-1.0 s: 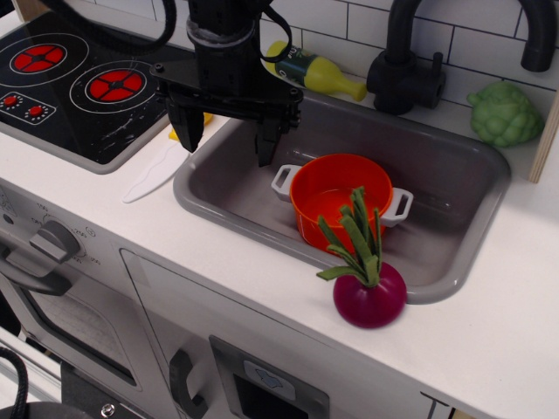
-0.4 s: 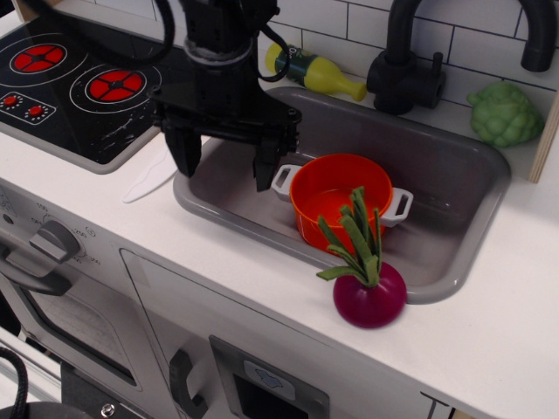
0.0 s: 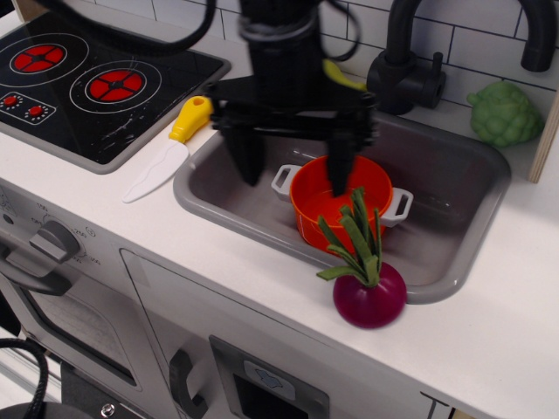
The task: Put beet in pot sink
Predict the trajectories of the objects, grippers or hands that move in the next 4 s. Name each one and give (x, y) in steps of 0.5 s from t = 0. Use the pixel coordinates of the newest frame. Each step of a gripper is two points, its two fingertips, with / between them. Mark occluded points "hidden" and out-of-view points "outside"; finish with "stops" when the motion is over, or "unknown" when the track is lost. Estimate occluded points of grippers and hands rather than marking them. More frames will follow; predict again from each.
purple toy beet with green leaves: (366, 277) (366, 277) (366, 277) (366, 276) (364, 270) (334, 185) (328, 134) (339, 147) (341, 177)
black robot gripper: (252, 184)/(338, 195) (281, 206)/(376, 218) (280, 277)/(376, 302) (314, 267)/(383, 287) (351, 256)/(369, 260) (323, 169)/(340, 171) (318, 110)/(335, 112) (328, 123)/(346, 125) (333, 149)/(351, 151)

